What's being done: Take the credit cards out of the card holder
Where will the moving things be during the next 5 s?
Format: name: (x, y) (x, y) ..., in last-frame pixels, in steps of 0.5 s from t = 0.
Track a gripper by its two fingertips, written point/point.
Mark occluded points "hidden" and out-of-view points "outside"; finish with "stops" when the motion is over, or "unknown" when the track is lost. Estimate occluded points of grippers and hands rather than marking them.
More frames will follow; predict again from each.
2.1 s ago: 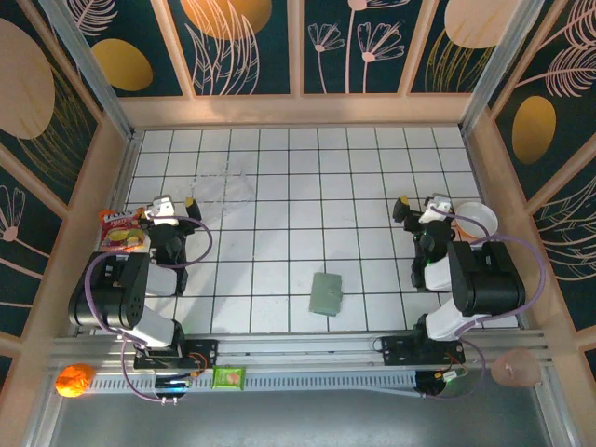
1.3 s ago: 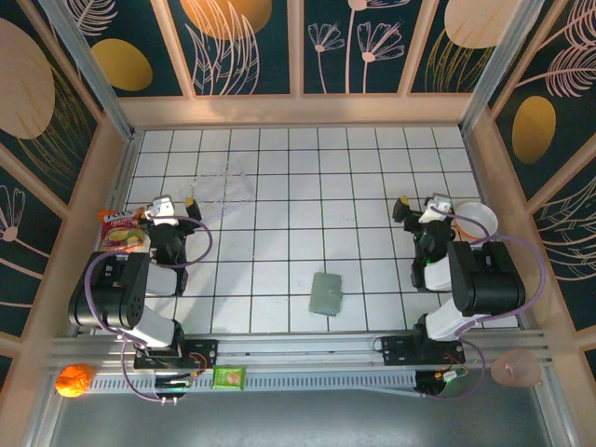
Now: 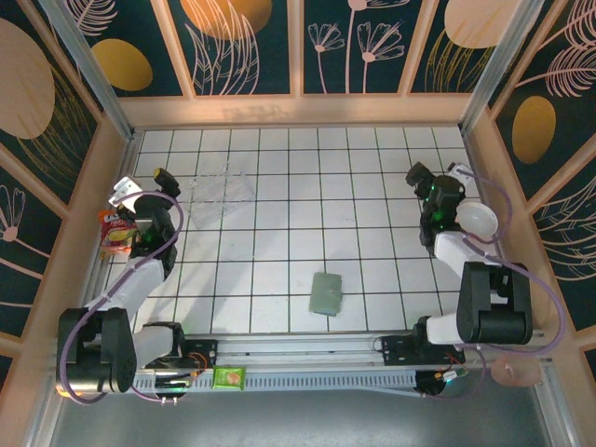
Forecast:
clear acrylic card stand: (219, 195) (219, 195) (219, 195) (222, 198) (242, 216) (253, 225) (253, 225) (253, 224) (259, 216) (276, 212) (294, 212)
robot's left gripper: (129, 196)/(156, 173) (148, 157)/(176, 138) (175, 154)/(201, 144) (210, 166)/(232, 159) (249, 183)/(269, 178) (211, 183)/(238, 172) (191, 212)/(219, 198) (191, 215)/(219, 201) (191, 215)/(219, 201) (195, 218)/(222, 204) (203, 221)/(229, 208)
robot's right gripper: (422, 167)/(448, 186) (376, 178)/(399, 191) (365, 183)/(388, 193) (356, 180)/(378, 190) (311, 195)/(329, 196) (274, 202)/(289, 198) (276, 210)/(289, 205) (275, 206)/(283, 204) (285, 204)/(288, 203) (322, 210)/(325, 210) (337, 214)/(345, 214)

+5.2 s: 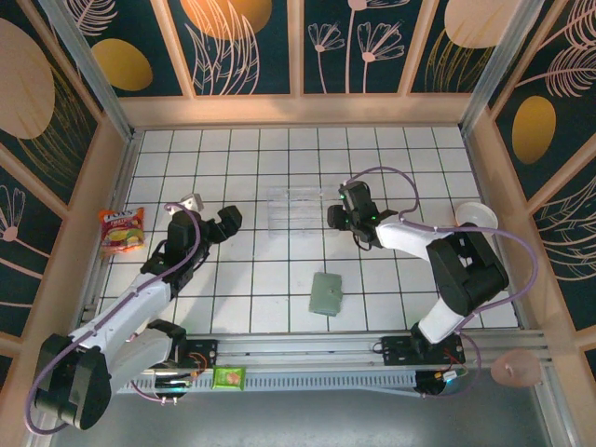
green card holder: (326, 294) (326, 294) (326, 294) (323, 284) (309, 252) (287, 227) (277, 227) (273, 227) (276, 225) (279, 223) (281, 223)
robot's left gripper: (208, 223)/(234, 211) (215, 234)/(239, 222) (221, 233)/(243, 223) (228, 237)/(249, 228) (252, 241)/(266, 241) (257, 232)/(264, 239) (269, 236)/(273, 244) (271, 235)/(271, 235) (279, 228)/(280, 228) stops
robot's right gripper: (333, 215)/(347, 215) (326, 238)/(346, 240) (331, 280)/(345, 284) (334, 282)/(334, 282) (312, 230)/(312, 230) (292, 216)/(292, 215) (283, 214)/(283, 214) (282, 209)/(284, 209) (290, 209)/(305, 210) (284, 215)/(299, 215) (290, 217)/(291, 217)

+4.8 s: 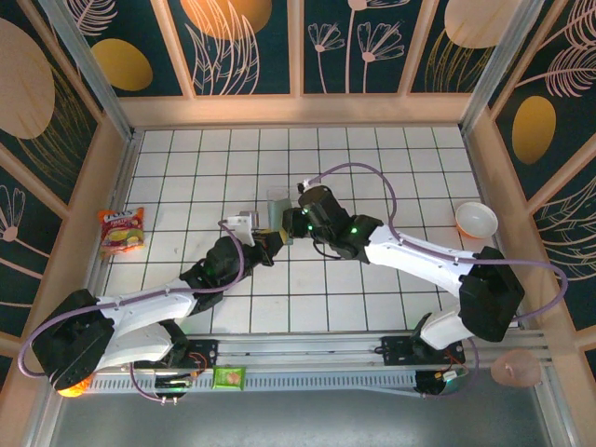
green card holder: (280, 222) (282, 224) (281, 225) (280, 225) (280, 225) (282, 231) (284, 246) (286, 261) (292, 264) (298, 265) (299, 265)
robot's left gripper: (280, 231)/(280, 231) (280, 233)/(281, 233) (278, 236)/(279, 236) (276, 236)/(277, 236) (276, 236)/(277, 236) (278, 244)/(280, 244) (280, 278)/(291, 277) (261, 253)/(277, 250) (259, 256)/(276, 254) (272, 258)/(282, 258) (278, 262)/(289, 263)
robot's right gripper: (287, 217)/(293, 217) (293, 219)/(294, 219) (314, 227)/(322, 227) (301, 227)/(315, 223) (298, 225)/(308, 224) (307, 232)/(307, 232) (320, 259)/(320, 259) (304, 255)/(305, 255) (325, 259)/(325, 259) (336, 267)/(341, 267) (334, 266)/(342, 267)

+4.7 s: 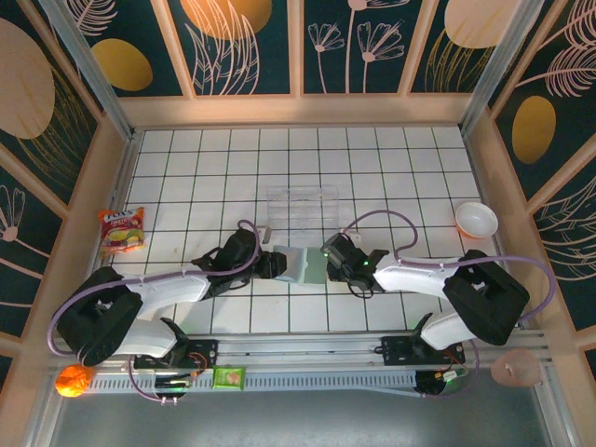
robot's left gripper: (275, 261)/(285, 261) (277, 264)/(289, 265) (289, 266)/(299, 268) (306, 268)/(314, 269) (312, 263)/(321, 264) (317, 262)/(327, 262) (315, 258)/(326, 258) (314, 256)/(325, 257) (282, 248)/(300, 246) (264, 259)/(282, 256) (274, 260)/(285, 258)
robot's right gripper: (335, 267)/(342, 267) (334, 266)/(341, 267) (333, 263)/(344, 265) (334, 244)/(341, 245) (326, 248)/(331, 249) (331, 257)/(334, 258) (310, 283)/(310, 283) (313, 275)/(314, 275) stops

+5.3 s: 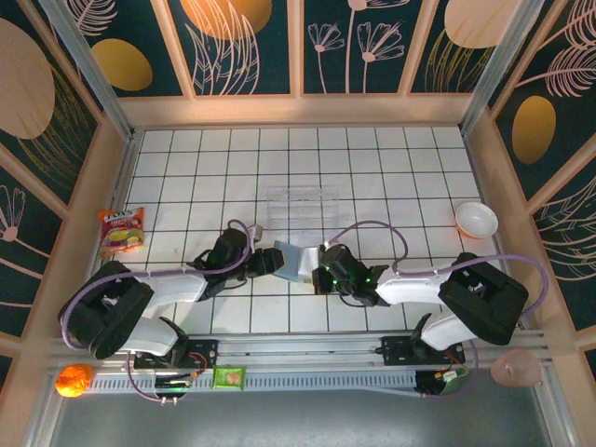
robot's left gripper: (275, 261)/(284, 258) (277, 260)/(279, 259) (274, 260)/(277, 259) (275, 260)/(275, 260) (273, 259)/(273, 259) (271, 261)/(271, 261) (271, 260)/(271, 260) (270, 260)/(270, 260) (269, 261)/(269, 261) (268, 261)/(268, 261) (253, 270)/(264, 265)
robot's right gripper: (316, 276)/(316, 276) (316, 276)/(316, 275) (316, 275)/(316, 275) (316, 275)/(317, 275) (297, 260)/(311, 258) (282, 259)/(299, 256) (278, 259)/(294, 256) (277, 262)/(293, 259) (283, 263)/(298, 261) (295, 265)/(311, 263) (317, 267)/(334, 267)

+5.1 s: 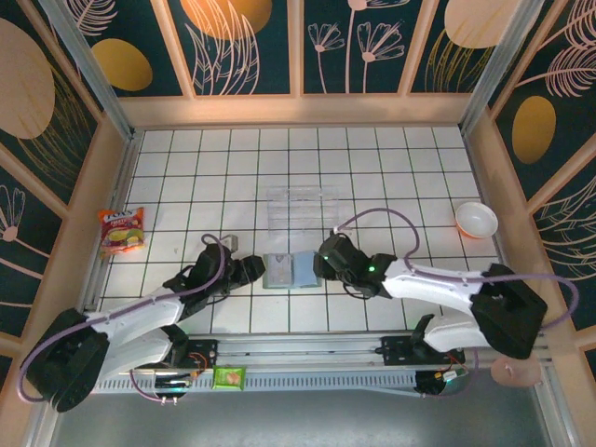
robot's left gripper: (250, 269)/(263, 264) (270, 251)/(277, 250) (262, 254)/(269, 253) (259, 258)/(267, 257) (259, 258)/(266, 257) (259, 256)/(266, 255) (273, 253)/(279, 253) (283, 258)/(284, 258) (280, 260)/(280, 260) (278, 265)/(278, 265) (278, 265)/(278, 265)
robot's right gripper: (319, 262)/(333, 263) (291, 257)/(296, 257) (286, 268)/(293, 268) (281, 266)/(289, 266) (283, 267)/(291, 266) (288, 264)/(298, 263) (299, 261)/(308, 260) (297, 262)/(304, 262) (298, 264)/(305, 264) (295, 265)/(302, 266) (295, 266)/(301, 267)

